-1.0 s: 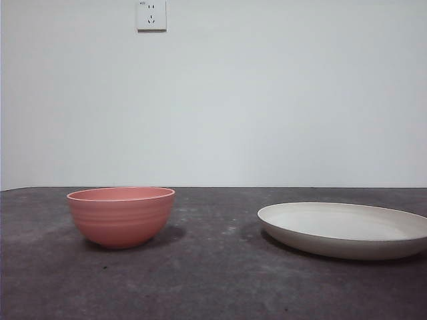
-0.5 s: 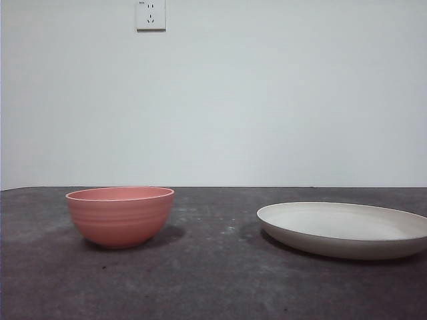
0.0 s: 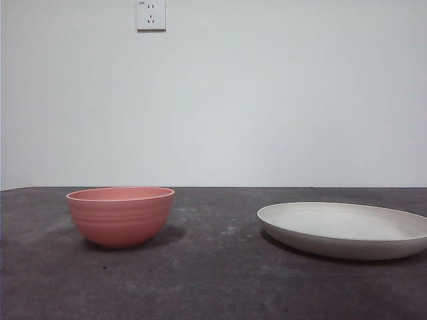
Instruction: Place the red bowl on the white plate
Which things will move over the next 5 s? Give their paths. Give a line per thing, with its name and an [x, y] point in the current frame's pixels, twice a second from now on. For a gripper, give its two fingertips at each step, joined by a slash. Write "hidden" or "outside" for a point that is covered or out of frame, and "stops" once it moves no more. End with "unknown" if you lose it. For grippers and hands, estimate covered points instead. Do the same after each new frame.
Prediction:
red bowl: [121, 216] [121, 216] [121, 216] [121, 216] [121, 216] [121, 216] [121, 216] [121, 216] [121, 216] [124, 207] [192, 111]
left gripper: outside outside outside outside outside [34, 32]/[72, 25] [51, 128]/[94, 120] [65, 194]/[109, 189] [74, 205]/[93, 203] [80, 195]/[93, 194] [146, 103]/[156, 99]

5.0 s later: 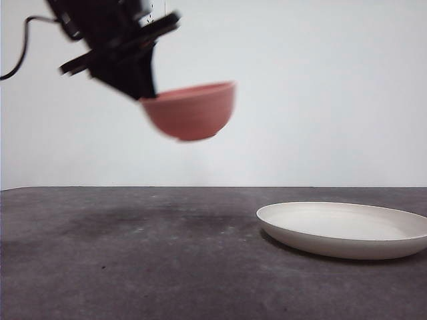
red bowl: [189, 111] [261, 110] [313, 166] [330, 207] [333, 210] stops
left gripper: [143, 103]/[153, 99] [215, 108]/[224, 103] [265, 161]/[274, 157] [279, 199]/[291, 196] [272, 189]/[301, 185] [253, 131]/[290, 120] [202, 52]/[237, 33] [152, 47]/[187, 21] [117, 75]/[149, 34] [119, 55]/[150, 8] [121, 53]/[151, 5]

